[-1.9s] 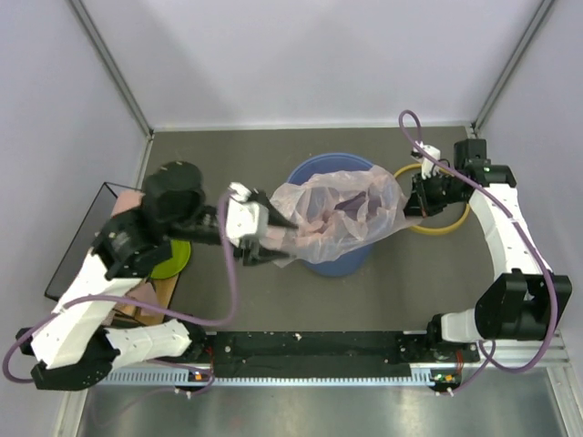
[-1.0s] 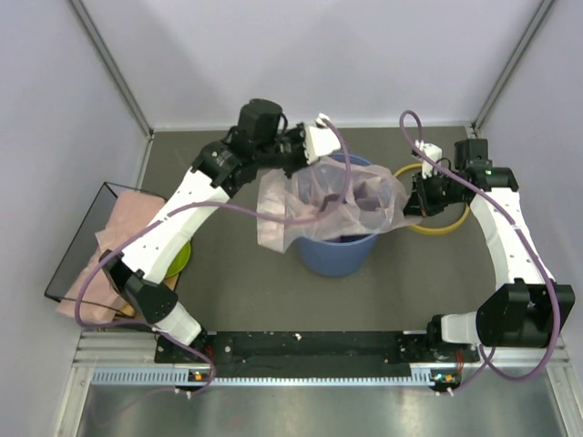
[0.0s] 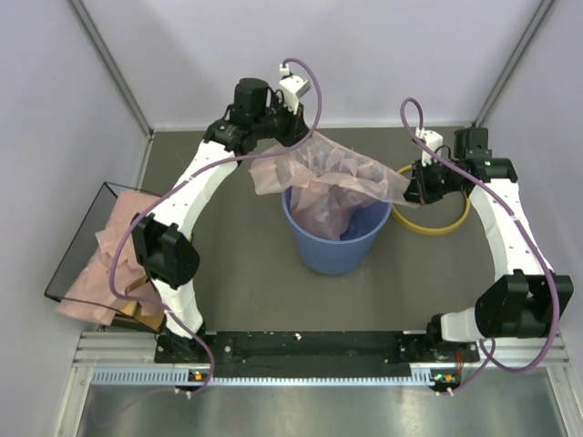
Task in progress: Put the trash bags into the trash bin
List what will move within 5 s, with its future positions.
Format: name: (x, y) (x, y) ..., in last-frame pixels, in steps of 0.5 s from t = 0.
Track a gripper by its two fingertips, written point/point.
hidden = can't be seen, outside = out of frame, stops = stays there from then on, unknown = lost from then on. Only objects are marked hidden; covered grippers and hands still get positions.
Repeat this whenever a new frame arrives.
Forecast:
translucent pink trash bag: (329, 183) (333, 186) (326, 198) (328, 199) (326, 201) (323, 202) (325, 211) (334, 229) (338, 239) (331, 234) (331, 229)
blue plastic trash bin: (335, 214) (335, 214) (330, 226) (330, 226) (330, 226) (330, 226) (330, 226) (330, 226) (329, 222) (327, 215) (326, 214)
robot's left gripper: (310, 133)/(310, 133) (300, 176)/(300, 176) (259, 152)/(273, 157) (269, 124)/(281, 156) (287, 169)/(288, 184) (266, 227)/(266, 227) (265, 256)/(265, 256) (279, 281)/(279, 281) (272, 280)/(272, 280) (257, 253)/(253, 278) (315, 192)/(317, 214)
robot's right gripper: (403, 199)/(403, 199) (402, 212)/(402, 212) (404, 211)/(404, 211) (401, 214)/(401, 214) (401, 216)/(401, 216) (403, 220)/(403, 220) (405, 227)/(405, 227) (410, 219)/(410, 219) (408, 217)/(408, 217) (400, 205)/(400, 205) (394, 190)/(394, 190)

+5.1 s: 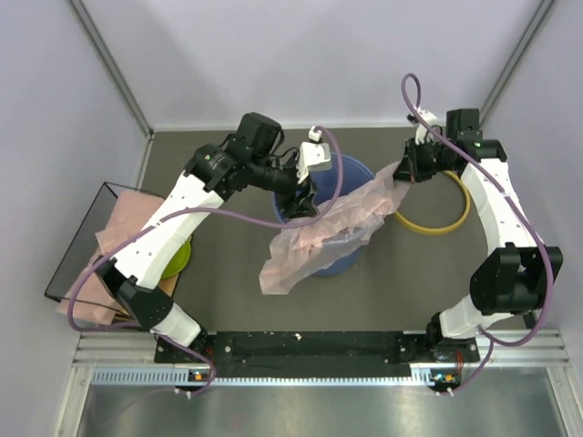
translucent pink trash bag: (332, 228) (341, 222) (343, 216) (343, 209) (343, 210) (341, 211) (336, 201) (327, 187) stops
robot's left gripper: (316, 194)/(319, 214) (319, 197)/(324, 214) (327, 198)/(327, 198) (311, 177)/(311, 177) (308, 179)/(308, 179) (307, 175)/(307, 175) (287, 155)/(287, 155) (265, 169)/(265, 169) (269, 193)/(269, 193) (230, 144)/(245, 157) (301, 169)/(304, 202)
robot's right gripper: (391, 178)/(391, 178) (376, 153)/(376, 153) (369, 154)/(390, 147) (386, 163)/(401, 159) (405, 180)/(420, 181) (390, 207)/(398, 211) (390, 193)/(390, 193) (393, 201)/(393, 201) (387, 218)/(387, 218) (399, 217)/(412, 217) (396, 184)/(412, 186)

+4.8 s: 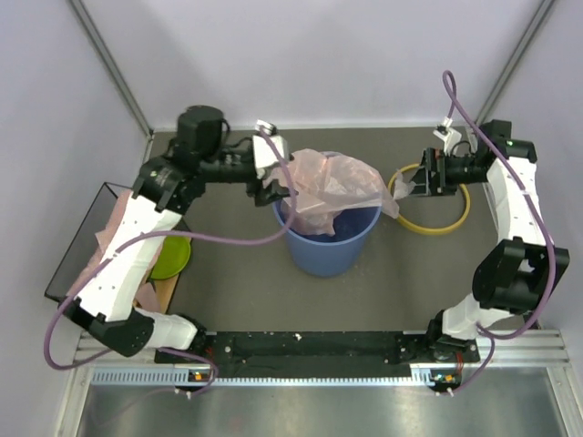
translucent pink trash bag: (325, 188) (328, 188) (327, 191) (325, 196) (328, 205) (330, 207) (326, 200) (327, 204) (328, 207) (328, 210) (325, 211)
robot's left gripper: (293, 158)/(297, 191) (294, 192)/(295, 194) (276, 224)/(276, 224) (277, 267)/(277, 267) (276, 286)/(276, 286) (255, 274)/(255, 274) (248, 243)/(249, 260) (261, 200)/(272, 230) (271, 230)/(271, 230) (264, 222)/(267, 229) (251, 221)/(256, 240)
robot's right gripper: (400, 193)/(415, 194) (374, 192)/(390, 193) (371, 194)/(384, 195) (371, 193)/(385, 194) (372, 192)/(381, 194) (382, 216)/(382, 216) (382, 227)/(382, 227) (383, 222)/(383, 222) (383, 243)/(383, 243) (377, 241)/(385, 244) (394, 221)/(409, 219)

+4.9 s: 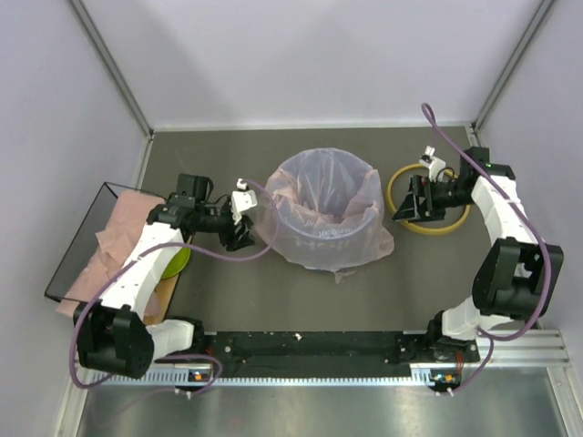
robot's left gripper: (253, 224)/(258, 242) (251, 176)/(262, 203) (260, 192)/(268, 221) (273, 192)/(276, 210) (273, 216)/(273, 216) (263, 211)/(270, 232) (224, 157)/(251, 179) (218, 159)/(246, 171) (219, 162)/(245, 172) (227, 153)/(250, 165) (252, 163)/(264, 178)
robot's right gripper: (393, 219)/(408, 220) (357, 162)/(364, 144) (391, 183)/(403, 156) (378, 211)/(379, 195) (374, 226)/(374, 226) (382, 230)/(387, 218) (334, 159)/(339, 139) (328, 234)/(329, 231) (323, 237)/(325, 232) (314, 215)/(317, 204) (326, 179)/(334, 164)

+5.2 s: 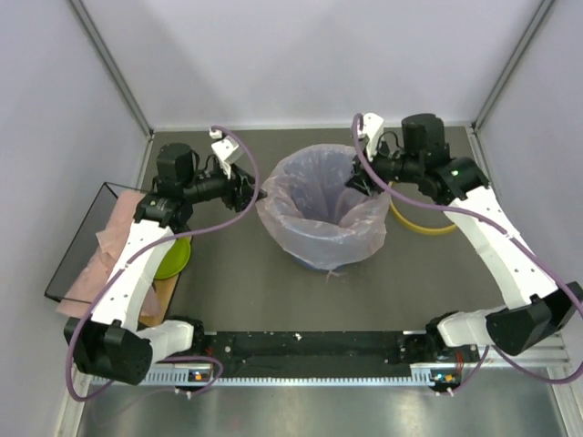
yellow bin ring: (428, 198) (428, 198) (428, 198) (428, 198) (428, 198) (428, 198) (428, 198) (428, 198) (428, 198) (456, 201) (457, 161)
robot's left gripper: (257, 180)/(267, 193) (252, 184)/(267, 204) (235, 156)/(257, 172) (219, 158)/(242, 168) (222, 157)/(245, 166) (227, 154)/(248, 162) (226, 139)/(249, 148) (236, 149)/(254, 159) (235, 170)/(253, 181) (239, 173)/(254, 185) (231, 167)/(248, 177)
robot's right gripper: (345, 183)/(350, 174) (332, 205)/(341, 191) (321, 204)/(323, 199) (329, 238)/(330, 237) (325, 233)/(326, 230) (315, 204)/(319, 194) (402, 155)/(433, 128) (429, 235)/(447, 215) (425, 233)/(432, 220) (439, 235)/(439, 235) (477, 185)/(477, 185)

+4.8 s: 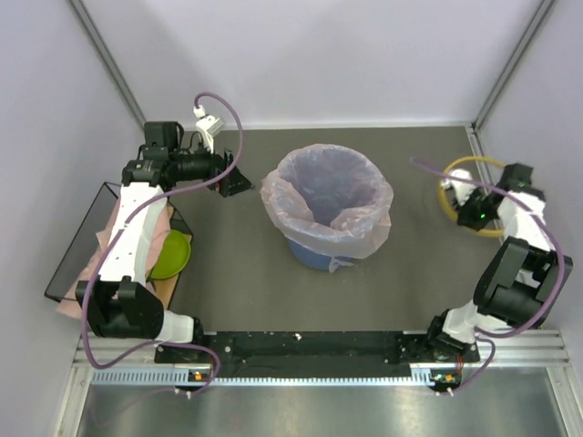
yellow bin ring: (481, 197) (408, 86) (338, 147) (330, 168) (324, 185) (324, 184) (325, 183) (325, 182) (321, 177) (321, 181) (324, 184)
robot's left gripper: (238, 173)/(254, 184) (226, 160)/(243, 168) (229, 163)/(245, 172) (229, 166)/(245, 176) (230, 166)/(245, 176) (227, 143)/(244, 156) (269, 129)/(285, 142) (277, 134)/(291, 144) (275, 128)/(292, 140) (270, 128)/(288, 140) (262, 119)/(284, 131)
robot's right gripper: (459, 221)/(459, 221) (392, 148)/(392, 148) (345, 208)/(345, 208) (343, 226)/(343, 226) (339, 233)/(335, 217) (336, 229)/(331, 209) (336, 232)/(334, 226) (337, 230)/(336, 228) (332, 222)/(332, 219) (333, 232)/(332, 231) (336, 229)/(336, 227)

